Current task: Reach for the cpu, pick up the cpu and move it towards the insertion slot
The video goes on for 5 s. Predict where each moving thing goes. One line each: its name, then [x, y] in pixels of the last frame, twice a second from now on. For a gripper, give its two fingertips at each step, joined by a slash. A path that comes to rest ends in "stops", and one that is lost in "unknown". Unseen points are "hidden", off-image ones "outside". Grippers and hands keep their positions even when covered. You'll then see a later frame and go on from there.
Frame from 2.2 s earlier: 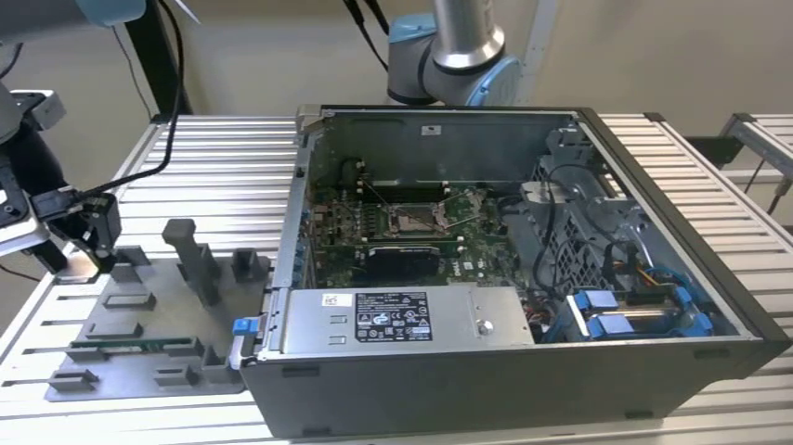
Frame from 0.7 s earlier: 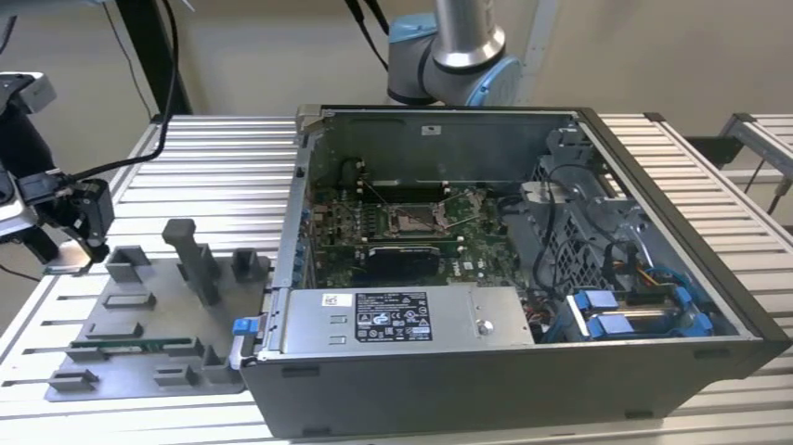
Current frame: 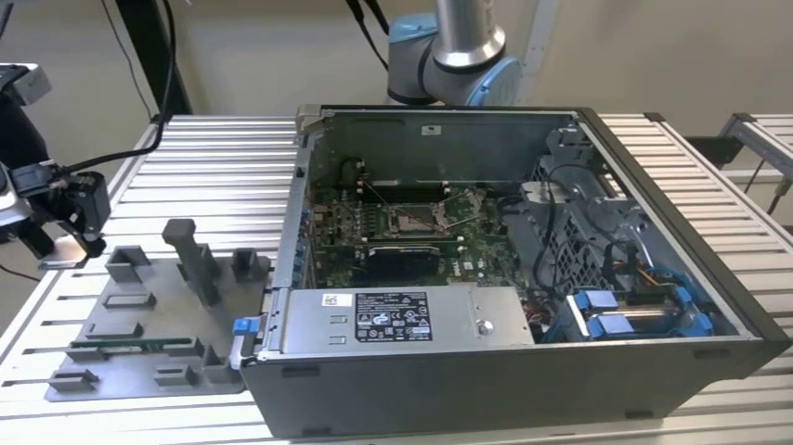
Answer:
silver square CPU: [63, 253] [60, 248] [55, 243] [51, 239] [46, 232] [42, 228] [38, 224] [35, 221] [32, 217] [29, 213] [25, 209]
gripper: [73, 251]/[73, 251] [70, 247]/[70, 247] [66, 242]/[66, 242] [62, 237]/[62, 237] [58, 232]/[58, 232] [54, 226]/[54, 226] [52, 222]/[52, 222] [49, 219]/[49, 219] [47, 215]/[47, 215] [44, 212]/[44, 212] [41, 208]/[41, 208]

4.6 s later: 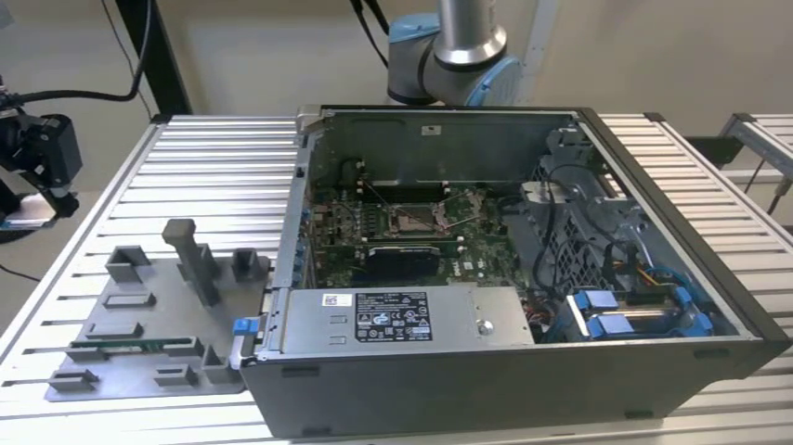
silver square CPU: [28, 213] [25, 208] [21, 203] [17, 198] [14, 192] [10, 187] [10, 187] [12, 187] [15, 186] [24, 186] [34, 185]
gripper: [44, 211]/[44, 211] [40, 207]/[40, 207] [37, 202]/[37, 202] [33, 197]/[33, 197] [29, 191]/[29, 191] [25, 185]/[25, 185] [24, 185]/[24, 185] [24, 185]/[24, 185] [27, 185]/[27, 185] [36, 184]/[36, 184] [47, 184]/[47, 184]

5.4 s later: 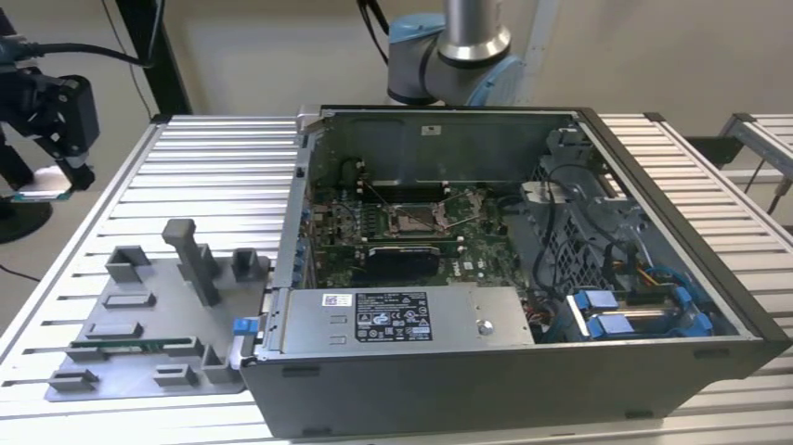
silver square CPU: [43, 184] [56, 184] [70, 184] [87, 183] [105, 182] [123, 182] [142, 182] [162, 181] [182, 180] [202, 180] [222, 179]
gripper: [57, 184]/[57, 184] [70, 184]/[70, 184] [83, 184]/[83, 184] [98, 183]/[98, 183] [117, 183]/[117, 183] [133, 183]/[133, 183] [150, 182]/[150, 182] [169, 182]/[169, 182] [188, 181]/[188, 181] [208, 181]/[208, 181] [227, 181]/[227, 181]

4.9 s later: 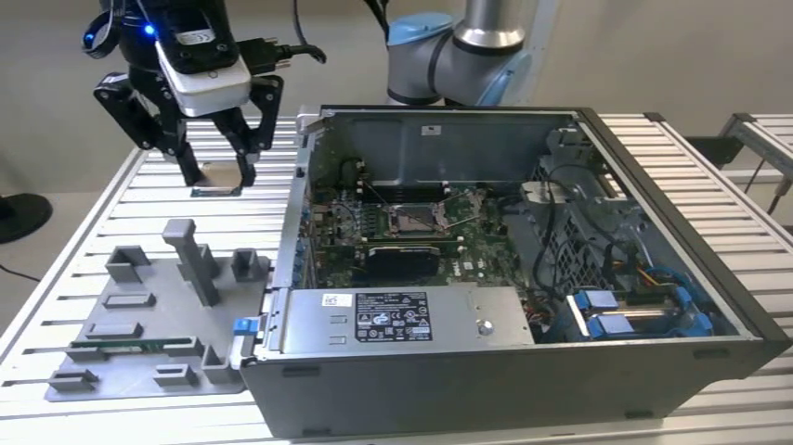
silver square CPU: [218, 179] [238, 178] [256, 177] [275, 177] [293, 177] [309, 176] [325, 176] [338, 176] [351, 176] [363, 175] [375, 174]
gripper: [223, 181]/[223, 181] [242, 180]/[242, 180] [260, 180]/[260, 180] [278, 179]/[278, 179] [295, 179]/[295, 179] [311, 179]/[311, 179] [325, 178]/[325, 178] [338, 178]/[338, 178] [350, 178]/[350, 178] [362, 177]/[362, 177] [375, 177]/[375, 177]

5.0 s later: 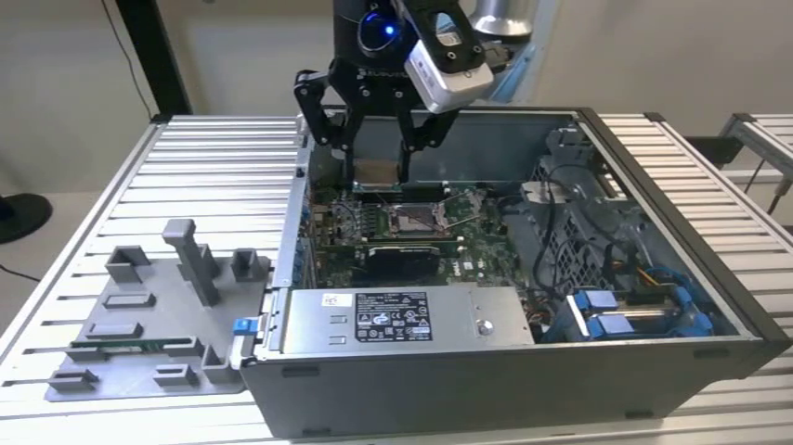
silver square CPU: [375, 174] [389, 174] [402, 174] [416, 173] [427, 173] [438, 173] [449, 172] [460, 172] [465, 171] stops
gripper: [375, 177]/[375, 177] [387, 177]/[387, 177] [399, 176]/[399, 176] [411, 176]/[411, 176] [422, 176]/[422, 176] [434, 175]/[434, 175] [446, 175]/[446, 175] [457, 175]/[457, 175] stops

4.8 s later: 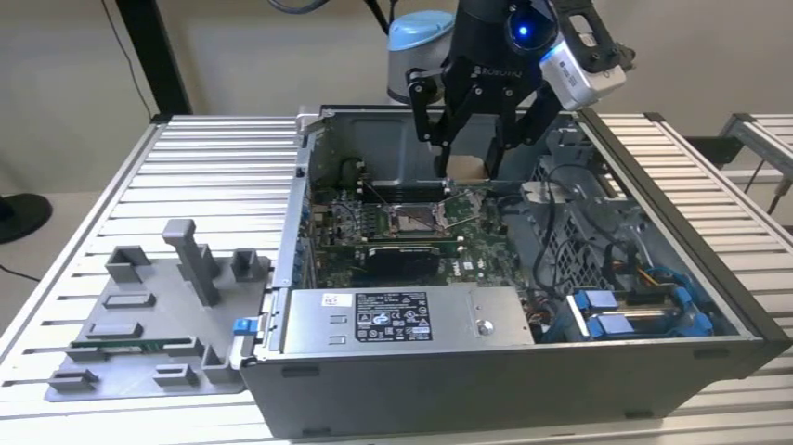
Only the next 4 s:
silver square CPU: [466, 171] [464, 164] [458, 158] [449, 150] [439, 142] [435, 135] [431, 127] [427, 120] [424, 112]
gripper: [463, 173]/[463, 173] [461, 169]/[461, 169] [455, 162]/[455, 162] [442, 156]/[442, 156] [436, 146]/[436, 146] [432, 137]/[432, 137] [428, 128]/[428, 128] [424, 119]/[424, 119] [422, 113]/[422, 113]

